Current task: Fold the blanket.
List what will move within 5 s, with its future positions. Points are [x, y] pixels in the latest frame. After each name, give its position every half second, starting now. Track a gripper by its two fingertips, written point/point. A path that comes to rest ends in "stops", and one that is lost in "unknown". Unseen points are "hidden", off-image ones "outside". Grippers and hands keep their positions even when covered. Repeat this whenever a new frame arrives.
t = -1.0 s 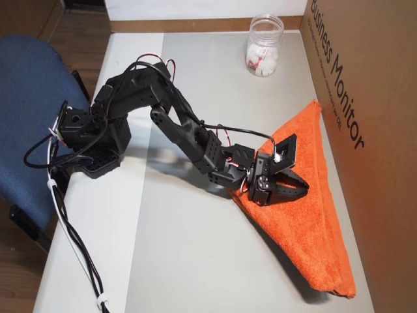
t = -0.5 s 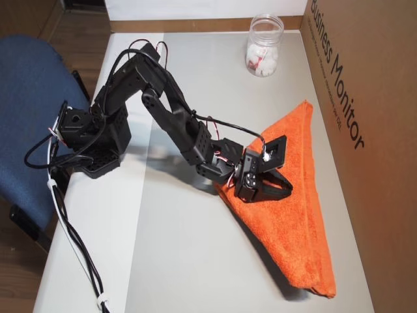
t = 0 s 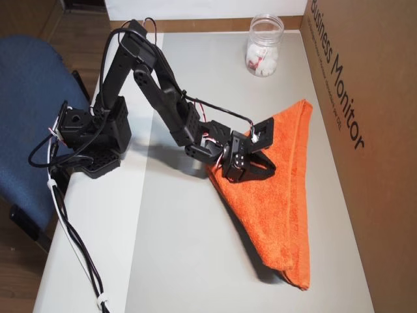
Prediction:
orange towel: [268, 190] [264, 189] [261, 187] stops
black robot gripper: [274, 173]/[276, 169] [262, 166]/[264, 162] [250, 159]/[252, 154] [238, 150]/[240, 146] [224, 135]/[226, 131] [203, 131]/[205, 127] [181, 130]/[184, 126] [174, 139]/[176, 135] [169, 148]/[172, 144] stops

